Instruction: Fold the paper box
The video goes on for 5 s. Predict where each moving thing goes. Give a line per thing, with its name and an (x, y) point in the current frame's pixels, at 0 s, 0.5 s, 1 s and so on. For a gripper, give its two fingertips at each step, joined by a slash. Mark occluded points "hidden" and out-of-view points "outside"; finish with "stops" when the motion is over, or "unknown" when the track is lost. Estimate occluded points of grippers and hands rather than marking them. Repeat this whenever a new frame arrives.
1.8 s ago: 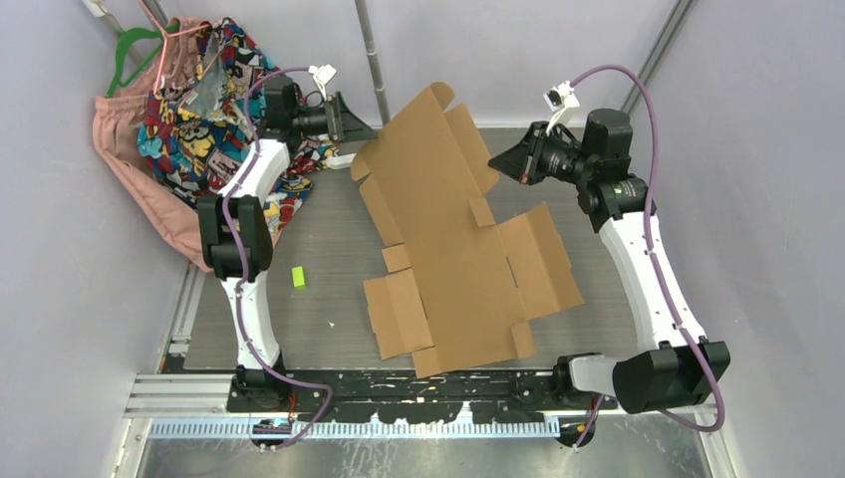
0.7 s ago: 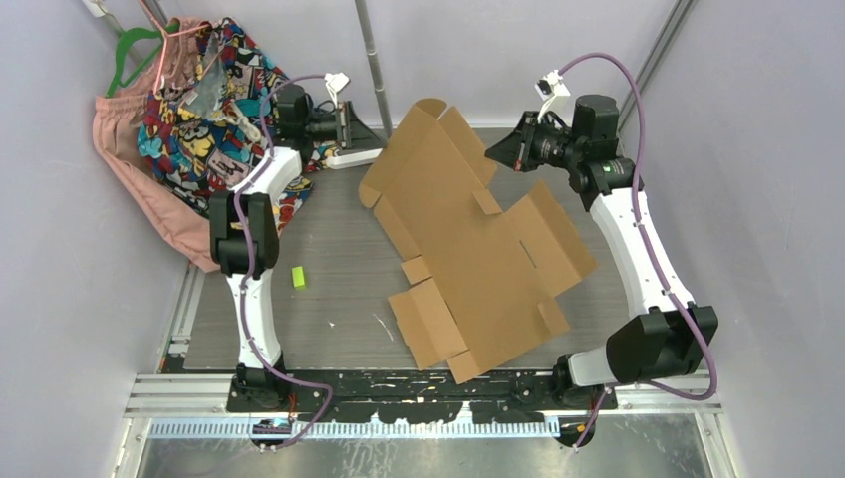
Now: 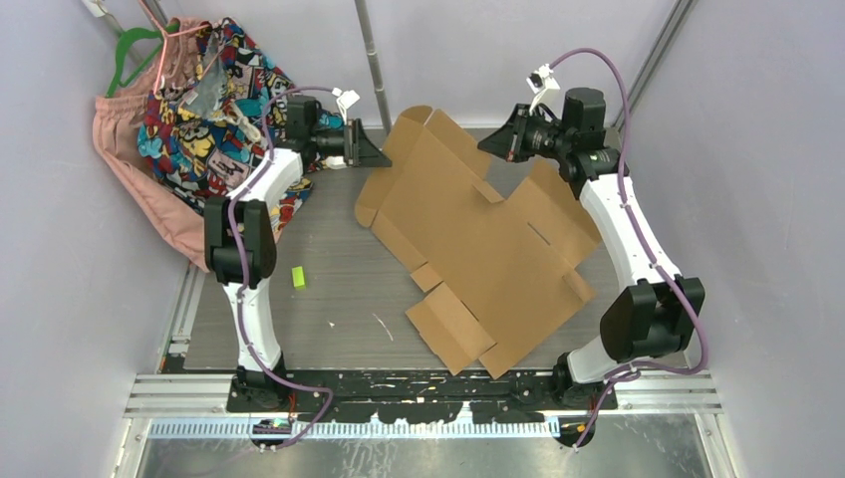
brown cardboard box blank: (475, 240) (471, 235) (441, 223) (409, 230) (421, 246) (439, 262) (444, 267) (443, 267) stops
robot's left gripper: (390, 162)/(393, 162) (388, 161)/(389, 162) (365, 147)/(367, 147) (351, 146)/(354, 146) (364, 170)/(371, 172) (364, 186)/(375, 190) (374, 200)/(382, 203) (371, 198)/(382, 201) (363, 197)/(366, 198) (360, 178)/(364, 180) (331, 210)/(357, 213)
robot's right gripper: (480, 144)/(480, 144) (478, 142)/(478, 142) (468, 144)/(479, 148) (476, 182)/(489, 187) (446, 230)/(459, 233) (438, 239)/(450, 243) (434, 240)/(444, 244) (429, 238)/(439, 242) (428, 238)/(438, 242) (426, 222)/(440, 227) (421, 202)/(437, 207)

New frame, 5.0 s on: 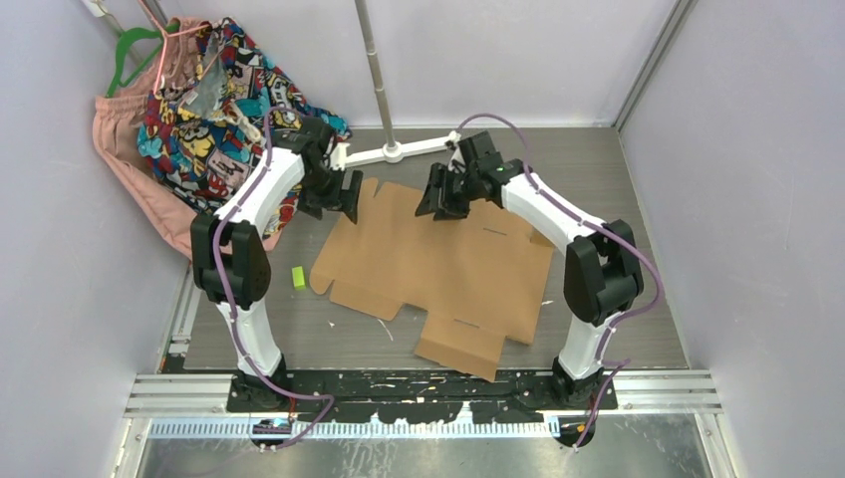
brown cardboard box blank: (437, 271) (437, 271) (437, 271) (437, 271) (443, 271) (446, 271) (445, 268) (442, 267) (442, 267) (420, 233) (400, 224)
robot's left gripper: (323, 217)/(355, 220) (309, 218)/(342, 212) (318, 230)/(348, 222) (325, 235)/(353, 226) (337, 240)/(355, 234) (346, 236)/(356, 231) (352, 242)/(368, 236) (349, 249)/(368, 247) (349, 250)/(350, 250) (339, 188)/(340, 188) (332, 181)/(334, 181)
robot's right gripper: (417, 214)/(433, 218) (404, 242)/(420, 242) (412, 250)/(427, 251) (417, 248)/(432, 249) (433, 254)/(445, 258) (430, 251)/(439, 256) (424, 249)/(433, 254) (423, 249)/(431, 253) (423, 248)/(431, 253) (435, 243)/(446, 247) (451, 256)/(452, 256)

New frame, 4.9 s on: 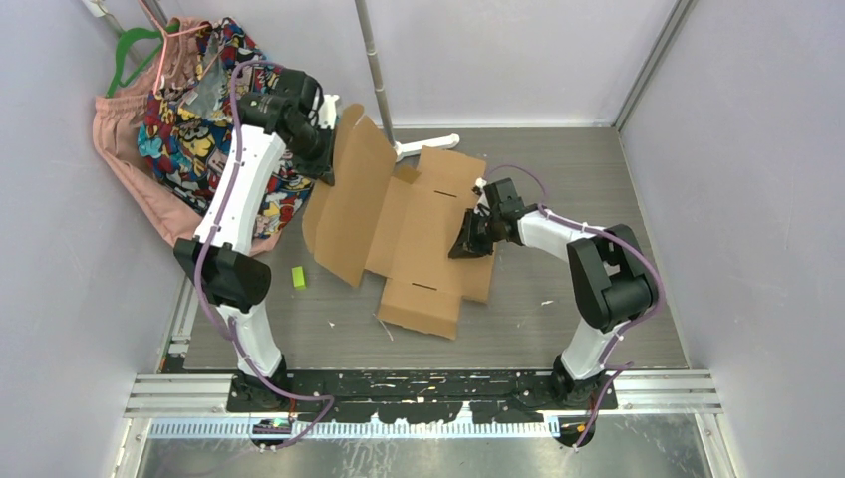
brown cardboard box blank: (400, 223) (404, 227) (391, 236) (390, 225) (383, 197) (389, 197) (401, 206) (406, 199) (411, 206) (419, 215) (426, 220)
robot's left gripper: (332, 182)/(333, 182) (367, 178)/(368, 178) (382, 186)/(383, 186) (380, 171)/(382, 172) (377, 150)/(379, 151) (388, 149)/(391, 150) (426, 170)/(428, 171) (448, 180)/(450, 180) (452, 201)/(453, 202) (470, 212)/(472, 213) (478, 221)/(479, 222)
robot's right gripper: (450, 255)/(452, 255) (440, 258)/(440, 258) (401, 270)/(401, 270) (387, 258)/(388, 258) (372, 237)/(373, 239) (376, 249)/(377, 251) (380, 255)/(381, 256) (374, 231)/(375, 233) (389, 244)/(390, 246) (408, 245)/(409, 246) (420, 236)/(421, 237)

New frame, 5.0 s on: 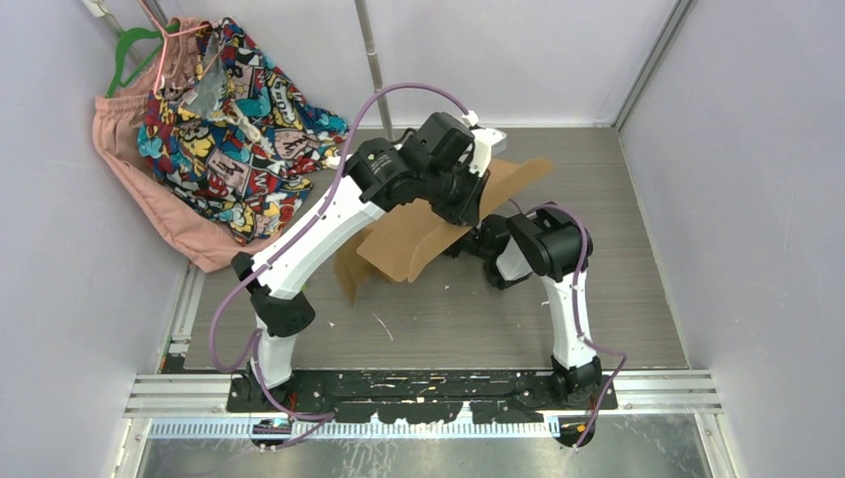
brown cardboard box blank: (426, 221) (419, 215) (403, 211) (405, 215) (405, 217) (405, 219) (405, 221) stops
robot's left gripper: (477, 221)/(479, 222) (465, 217)/(466, 218) (447, 210)/(448, 210) (453, 216)/(454, 216) (455, 224)/(456, 225) (455, 229)/(456, 229) (455, 229)/(456, 230) (455, 230)/(456, 230) (458, 231)/(459, 232) stops
robot's right gripper: (419, 234)/(419, 235) (401, 220)/(401, 221) (425, 237)/(426, 239) (464, 210)/(466, 214) (484, 149)/(484, 156) (474, 145)/(475, 152) (458, 169)/(459, 176) (459, 171)/(460, 177) (455, 171)/(456, 177) (456, 181)/(457, 186) (457, 183)/(458, 187)

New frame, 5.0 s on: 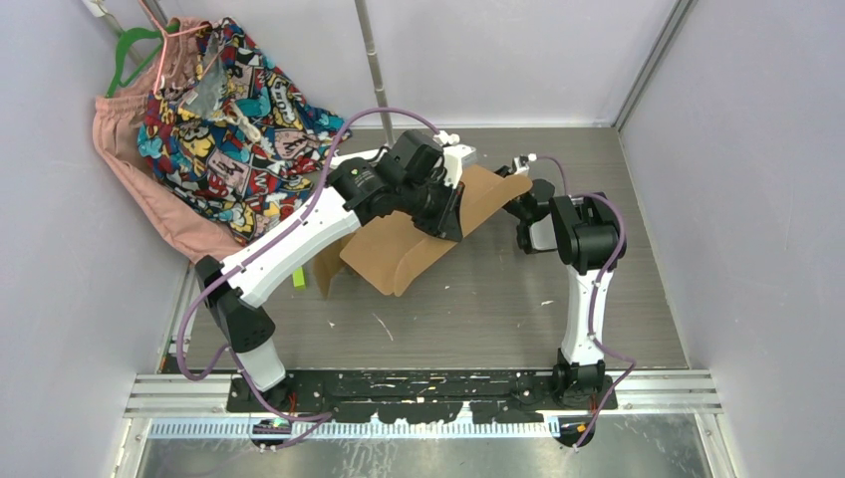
brown cardboard box blank: (409, 226) (411, 227) (412, 234) (408, 235) (395, 226) (392, 223) (391, 222) (387, 219) stops
robot's left gripper: (461, 237)/(462, 238) (463, 238)/(463, 239) (466, 243)/(467, 243) (464, 253)/(465, 254) (434, 228)/(435, 228) (438, 231)/(439, 231) (439, 229)/(440, 229) (433, 220)/(434, 219) (429, 218)/(430, 217) stops
robot's right gripper: (457, 183)/(457, 187) (450, 191)/(451, 196) (443, 201)/(447, 207) (435, 203)/(440, 207) (432, 202)/(438, 205) (420, 208)/(428, 209) (415, 210)/(426, 208) (410, 208)/(422, 204) (407, 206)/(419, 200) (401, 200)/(414, 192) (390, 195)/(403, 186)

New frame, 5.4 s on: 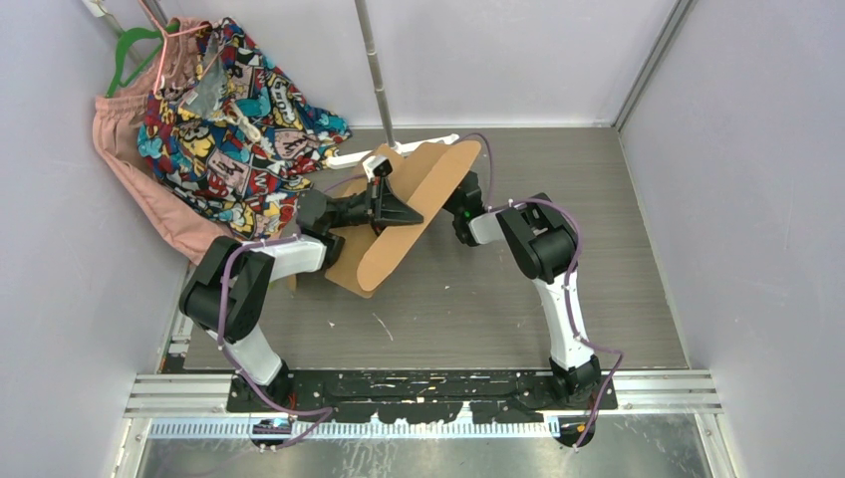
brown cardboard box blank: (383, 215) (377, 211) (371, 207) (368, 205) (375, 191) (391, 170) (427, 192) (437, 229) (446, 249) (454, 232) (452, 222)
robot's left gripper: (425, 221)/(425, 219) (420, 214)/(420, 212) (409, 195)/(408, 193) (408, 192)/(408, 190) (407, 170)/(406, 169) (407, 139)/(405, 137) (404, 135)/(403, 133) (412, 170)/(412, 169) (427, 198)/(427, 197) (426, 172)/(427, 171) (416, 161)/(416, 160)
robot's right gripper: (386, 188)/(399, 179) (390, 202)/(404, 194) (390, 204)/(404, 196) (391, 186)/(405, 179) (408, 199)/(424, 191) (428, 206)/(447, 197) (451, 193)/(474, 187) (499, 177)/(522, 184) (521, 196)/(539, 211) (520, 203)/(536, 214) (487, 241)/(500, 248)

